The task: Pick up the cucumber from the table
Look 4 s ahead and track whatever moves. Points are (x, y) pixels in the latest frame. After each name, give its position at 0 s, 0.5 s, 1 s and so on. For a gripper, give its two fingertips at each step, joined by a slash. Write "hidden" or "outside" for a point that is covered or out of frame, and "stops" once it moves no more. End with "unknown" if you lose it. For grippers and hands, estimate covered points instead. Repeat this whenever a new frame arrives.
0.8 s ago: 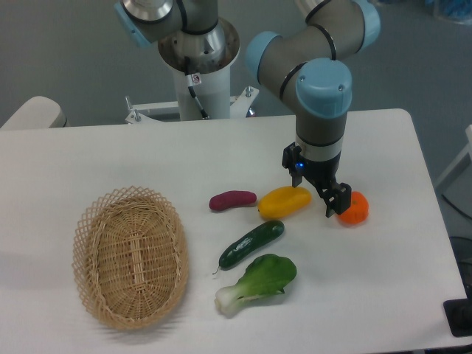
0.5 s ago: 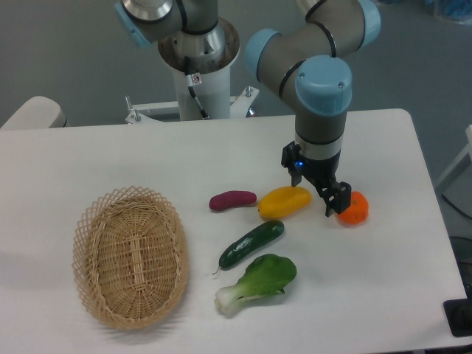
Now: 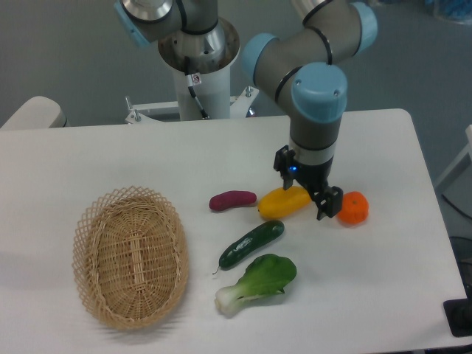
dark green cucumber: (251, 244) (251, 244) (251, 244) (251, 244) (251, 244) (251, 246) (252, 247) (239, 230) (226, 212)
gripper: (323, 214)/(292, 186) (284, 234)/(252, 209) (273, 236)/(240, 217) (276, 244)/(244, 224) (274, 244)/(243, 224) (264, 242)/(251, 233) (264, 241)/(256, 236) (256, 220)/(247, 214) (239, 206)/(230, 200)

